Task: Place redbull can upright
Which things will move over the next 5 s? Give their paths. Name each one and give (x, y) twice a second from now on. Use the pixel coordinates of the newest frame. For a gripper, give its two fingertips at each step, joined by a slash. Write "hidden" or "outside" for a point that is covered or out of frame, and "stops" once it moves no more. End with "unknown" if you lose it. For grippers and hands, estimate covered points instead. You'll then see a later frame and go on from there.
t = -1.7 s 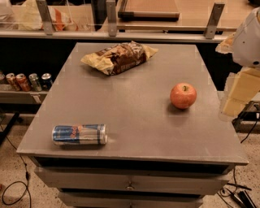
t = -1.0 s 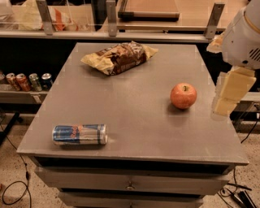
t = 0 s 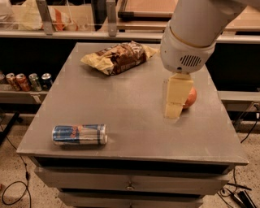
blue and silver Red Bull can: (80, 134) (80, 134) (80, 134) (80, 134) (80, 134) (80, 134) (80, 134) (80, 134) (80, 134) (80, 130) (79, 126)
robot gripper: (171, 121)/(162, 51) (143, 133)/(139, 60) (115, 145)/(115, 70) (92, 152)/(95, 77) (79, 151)/(85, 80) (70, 152)/(77, 84) (69, 155)/(76, 89) (68, 156)/(76, 94) (68, 155)/(76, 96) (69, 143)/(72, 119) (69, 139)/(71, 121)

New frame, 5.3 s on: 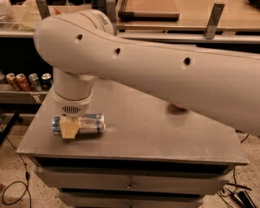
blue and silver Red Bull can: (78, 125) (81, 113) (83, 103) (83, 102) (83, 102) (84, 104) (84, 102) (84, 101) (84, 100) (86, 100) (87, 99)
robot gripper: (69, 137)/(71, 120) (71, 124)/(73, 107) (72, 114)/(74, 96) (72, 112)/(75, 93) (69, 111)/(74, 92) (68, 110)/(76, 90) (69, 105)/(77, 86) (69, 104)/(78, 85) (70, 103)/(78, 84) (73, 103)/(81, 83) (76, 100)/(83, 82)

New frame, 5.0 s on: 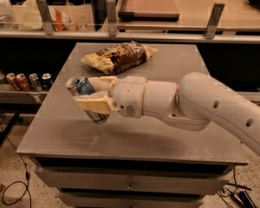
blue and silver Red Bull can: (87, 99) (89, 97) (90, 97) (90, 99) (91, 100) (92, 100) (93, 101) (93, 102) (93, 103) (97, 104) (99, 102)
robot gripper: (76, 100)/(83, 82) (79, 98)/(86, 82) (80, 98)/(88, 82) (82, 100)/(89, 84) (83, 101)/(91, 85) (83, 102)/(91, 85) (83, 102)/(91, 85) (83, 106)/(95, 84) (82, 118)/(105, 78) (83, 126)/(113, 73) (89, 126)/(116, 72)

